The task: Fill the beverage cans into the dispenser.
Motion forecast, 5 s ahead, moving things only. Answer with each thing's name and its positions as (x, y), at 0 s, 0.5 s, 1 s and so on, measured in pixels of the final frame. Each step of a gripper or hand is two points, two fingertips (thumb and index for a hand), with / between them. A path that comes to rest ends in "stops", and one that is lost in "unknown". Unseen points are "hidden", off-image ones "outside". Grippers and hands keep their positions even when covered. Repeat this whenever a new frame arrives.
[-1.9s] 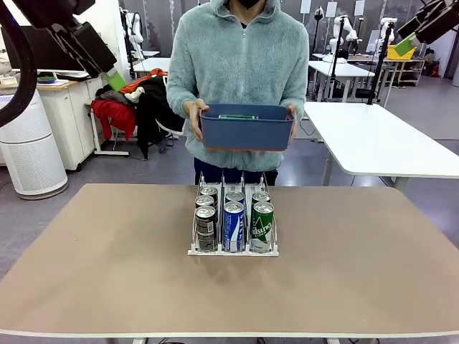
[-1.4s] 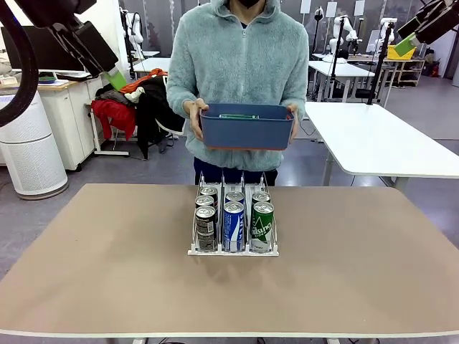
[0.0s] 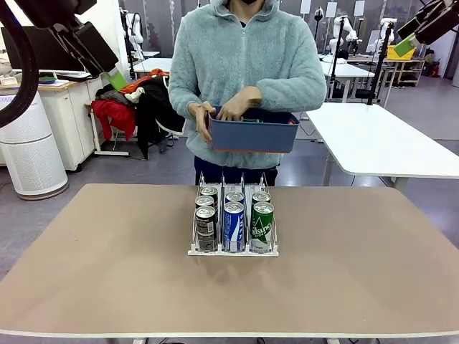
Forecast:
blue plastic basket: (253, 130) (255, 128) (247, 123) (235, 123) (225, 122) (221, 121) (218, 120) (223, 119) (227, 119) (230, 119) (232, 120)
green soda can: (243, 125) (257, 118) (263, 67) (306, 78) (340, 85) (338, 80) (336, 76) (339, 76) (340, 77) (342, 77) (344, 78)
hand on the left: (214, 111)/(210, 140) (216, 112)/(214, 140) (206, 110)/(204, 140) (194, 109)/(191, 138) (184, 108)/(179, 135) (181, 106)/(176, 133) (178, 105)/(172, 131) (184, 103)/(178, 130) (188, 104)/(183, 132) (190, 105)/(186, 133) (191, 105)/(187, 135)
hand on the right: (229, 123)/(218, 121) (244, 115)/(233, 122) (274, 61)/(267, 73) (299, 76)/(309, 91) (320, 88)/(343, 105) (318, 85)/(342, 100) (317, 81)/(341, 96) (319, 81)/(343, 96) (320, 81)/(344, 96) (322, 82)/(346, 96) (324, 83)/(349, 98)
robot's right gripper: (393, 45)/(390, 59) (393, 45)/(390, 59) (393, 45)/(390, 59) (393, 45)/(390, 59) (393, 45)/(390, 59) (391, 47)/(389, 60) (385, 50)/(384, 61) (385, 49)/(384, 61) (385, 49)/(385, 61) (384, 51)/(384, 62) (373, 57)/(373, 68)

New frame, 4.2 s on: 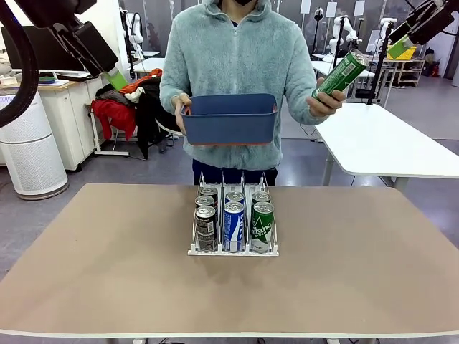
green soda can: (340, 77) (343, 77) (345, 78) (347, 79) (349, 80) (350, 79) (351, 80) (351, 85) stops
hand on the right: (321, 81)/(344, 95) (323, 82)/(347, 97) (325, 83)/(350, 98) (326, 84)/(351, 99) (328, 84)/(353, 100) (329, 83)/(354, 98) (331, 84)/(356, 99) (334, 87)/(357, 104) (334, 87)/(358, 104) (334, 87)/(358, 104) (335, 86)/(361, 107)
robot's right gripper: (385, 49)/(385, 61) (380, 54)/(380, 65) (367, 59)/(367, 70) (357, 66)/(356, 77) (351, 73)/(351, 83) (347, 80)/(347, 82) (349, 80)/(349, 82) (350, 82)/(350, 87) stops

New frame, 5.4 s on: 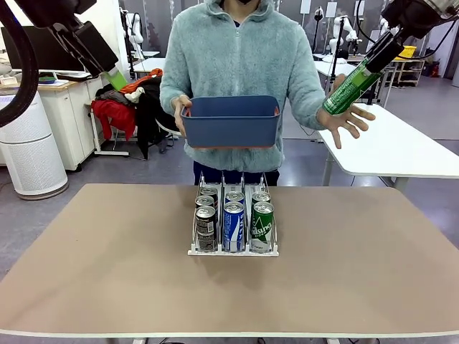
blue plastic basket: (230, 122) (219, 124) (223, 126) (232, 126) (249, 123) (259, 127) (258, 127) (254, 127) stops
green soda can: (351, 87) (350, 90) (353, 93) (355, 97) (352, 100) (340, 117) (330, 141) (329, 146) (324, 167) (308, 190) (290, 214)
hand on the left: (189, 106)/(185, 136) (178, 108)/(174, 139) (181, 112)/(178, 142) (190, 109)/(186, 140) (207, 106)/(203, 136) (218, 107)/(213, 137) (217, 107)/(212, 137) stops
hand on the right: (341, 76)/(374, 118) (332, 121)/(344, 154) (311, 145)/(308, 172) (304, 146)/(300, 169) (311, 124)/(305, 150) (299, 107)/(304, 137) (293, 109)/(302, 137) (289, 111)/(298, 139) stops
robot's right gripper: (351, 83)/(350, 88) (349, 84)/(349, 89) (355, 86)/(356, 93) (354, 90)/(354, 97) (352, 92)/(353, 100) (339, 108)/(337, 117) (329, 135)/(327, 146) (329, 136)/(327, 147) (324, 155)/(319, 167) (313, 189)/(305, 204) (292, 201)/(284, 214)

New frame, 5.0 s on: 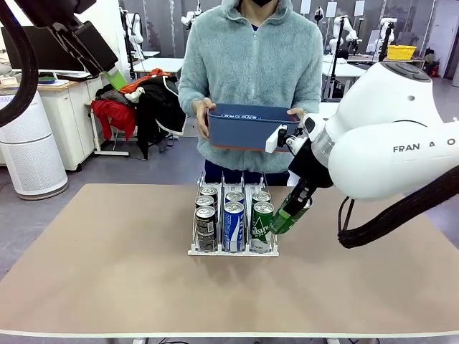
green soda can: (290, 214) (289, 221) (280, 224) (278, 220) (274, 219) (268, 216) (264, 219) (261, 223) (263, 227) stops
green soda can: (262, 227) (262, 227) (262, 227) (257, 223) (257, 220) (256, 215) stops
green soda can: (260, 214) (260, 214) (260, 214) (260, 211) (260, 209) stops
robot's right gripper: (292, 201)/(284, 214) (290, 208)/(282, 222) (281, 211)/(273, 223) (279, 207)/(271, 219) (273, 205)/(265, 216) (265, 202)/(258, 213) (258, 208)/(252, 220) (259, 208)/(252, 222) (261, 210)/(253, 228) (264, 198)/(256, 216) (269, 188)/(257, 205)

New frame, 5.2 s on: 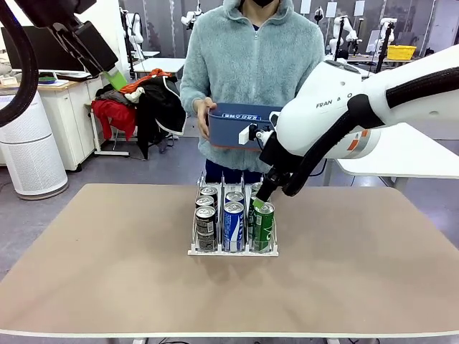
blue plastic basket: (254, 127) (254, 126) (253, 126) (254, 126) (252, 125) (250, 125) (250, 124) (254, 120) (258, 117) (260, 114) (254, 116)
blue and white drink can: (242, 121) (242, 121) (241, 122) (240, 123) (239, 120) (242, 112) (245, 97) (219, 88) (176, 86) (141, 86) (142, 92)
hand on the left: (215, 106)/(209, 136) (216, 105)/(209, 134) (216, 105)/(208, 134) (225, 111)/(228, 122) (230, 116)/(240, 115) (232, 111)/(246, 114) (235, 95)/(251, 102) (216, 86)/(221, 94) (182, 83)/(168, 94) (155, 82)/(126, 94) (157, 88)/(127, 99)
hand on the right: outside outside (289, 111)/(296, 140) (289, 110)/(297, 139) (289, 108)/(294, 139) (288, 108)/(292, 141) (288, 108)/(293, 140) (291, 105)/(296, 135) (295, 100)/(301, 129) (297, 96)/(304, 125) (292, 99)/(299, 128)
robot's right gripper: (268, 188)/(257, 205) (268, 188)/(256, 205) (294, 144)/(280, 159) (332, 79)/(318, 85) (356, 38)/(342, 42) (377, 21)/(361, 24) (384, 16)/(368, 19) stops

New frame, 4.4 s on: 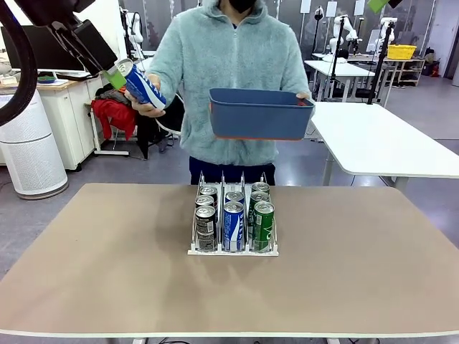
blue plastic basket: (261, 114) (255, 116) (250, 118) (244, 120) (245, 120) (246, 120) (248, 121) stops
blue and white drink can: (141, 85) (142, 91) (143, 97) (144, 102) (145, 101) (146, 99) (145, 98) (141, 97) (140, 97) stops
hand on the left: (155, 81)/(126, 93) (157, 87)/(127, 98) (158, 93)/(128, 103) (160, 99)/(129, 108) (161, 98)/(130, 107) (163, 97)/(132, 105) (162, 97)/(131, 105) (159, 97)/(127, 105) (159, 97)/(126, 105) stops
hand on the right: (298, 96)/(305, 125) (293, 98)/(300, 128) (288, 100)/(295, 130) (283, 102)/(290, 133) (284, 103)/(291, 133) (285, 104)/(291, 133) (286, 104)/(293, 134) (288, 105)/(295, 136) (288, 106)/(294, 137) stops
robot's left gripper: (120, 86)/(101, 74) (120, 86)/(101, 74) (120, 86)/(101, 74) (120, 86)/(101, 74) (120, 84)/(100, 71) (121, 80)/(100, 63) (130, 87)/(109, 73) (134, 87)/(112, 74) (134, 88)/(113, 74) (138, 92)/(119, 77) (141, 95)/(123, 81)

